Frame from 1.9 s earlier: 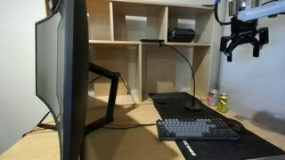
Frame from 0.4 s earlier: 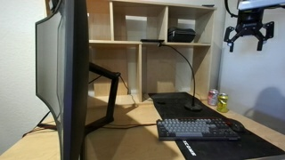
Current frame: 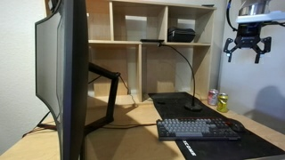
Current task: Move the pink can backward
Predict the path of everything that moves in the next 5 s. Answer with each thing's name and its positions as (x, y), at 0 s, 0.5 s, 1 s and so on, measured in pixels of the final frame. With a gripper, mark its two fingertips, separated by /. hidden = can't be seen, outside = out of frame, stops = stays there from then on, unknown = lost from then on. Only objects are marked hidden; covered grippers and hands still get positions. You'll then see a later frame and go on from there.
gripper: (255, 63)/(230, 62) (252, 66)/(228, 64) (253, 57)/(230, 55) (248, 59)/(229, 56) (246, 61)/(227, 58) (244, 67)/(226, 64) (242, 65)/(225, 63) (230, 71)/(216, 68) (227, 69)/(214, 67) (222, 78)/(210, 75) (223, 81)/(211, 78)

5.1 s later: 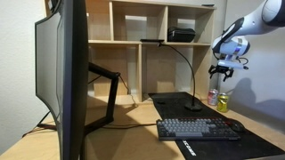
pink can: (213, 97) (213, 97) (213, 97) (213, 97) (213, 97) (213, 97) (213, 97) (214, 93) (221, 81) (234, 67) (251, 69)
gripper: (223, 81)/(211, 79) (221, 88)/(210, 85) (222, 89)/(210, 87) (222, 90)/(210, 88) (221, 95)/(209, 92) (220, 96)/(208, 92) (220, 96)/(209, 93) (219, 95)/(209, 92) (225, 79)/(216, 77) (238, 66)/(228, 64) (255, 68)/(247, 65)

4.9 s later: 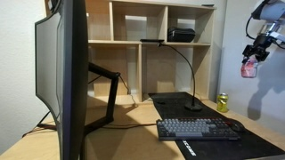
pink can: (249, 67) (264, 78) (259, 83) (253, 91) (246, 99) (243, 103) (239, 104) (238, 108) (240, 110) stops
gripper: (252, 67)/(244, 64) (267, 79)/(260, 74) (262, 82)/(255, 77) (256, 97)/(252, 93) (252, 101)/(245, 100) (246, 100)/(239, 98) (246, 100)/(238, 99) (241, 104)/(233, 103) (244, 106)/(236, 106) (242, 106)/(234, 106) (246, 109)/(236, 110)

